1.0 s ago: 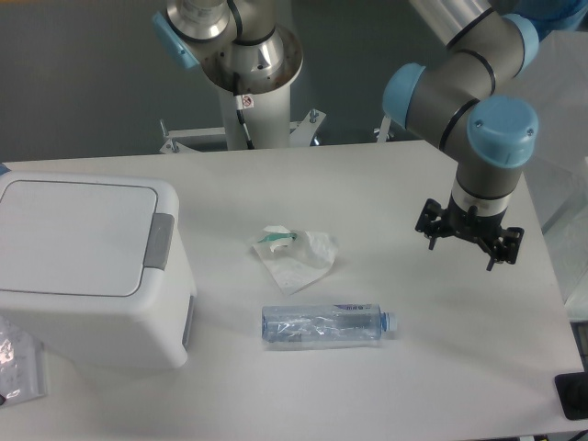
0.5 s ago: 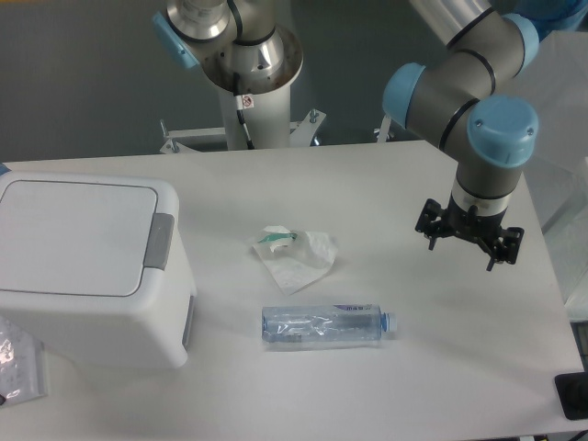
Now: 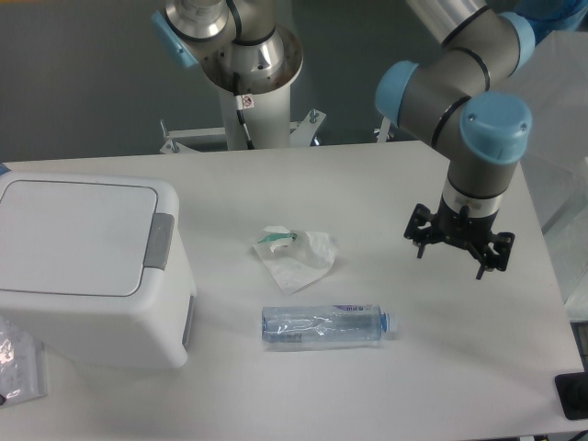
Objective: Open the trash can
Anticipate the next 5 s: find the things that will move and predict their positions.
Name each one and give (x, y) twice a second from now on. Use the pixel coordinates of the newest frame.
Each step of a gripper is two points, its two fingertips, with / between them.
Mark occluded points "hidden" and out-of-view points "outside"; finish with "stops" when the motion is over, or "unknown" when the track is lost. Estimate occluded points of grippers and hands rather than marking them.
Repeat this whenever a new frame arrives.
white trash can lid: (75, 237) (75, 237) (75, 237) (75, 237) (75, 237) (75, 237) (75, 237) (75, 237) (75, 237) (62, 232) (21, 218)
gripper: (478, 272)/(424, 252) (447, 287)/(389, 279) (428, 294)/(366, 288) (349, 298)/(281, 286) (253, 274)/(183, 255) (245, 260)/(177, 242) (238, 263)/(172, 245) stops

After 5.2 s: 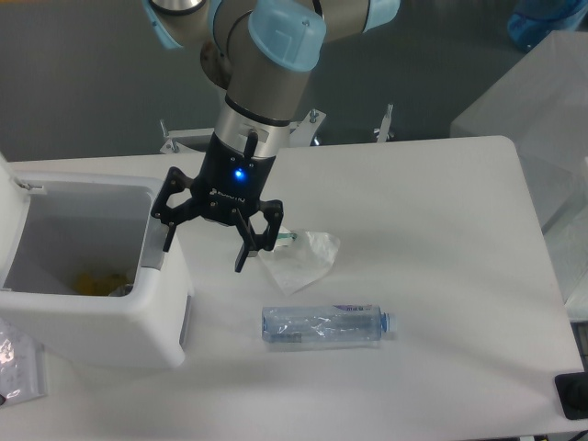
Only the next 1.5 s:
gripper: (236, 267)/(170, 249) (282, 279)/(217, 266) (392, 298)/(328, 296) (448, 289)/(393, 272)

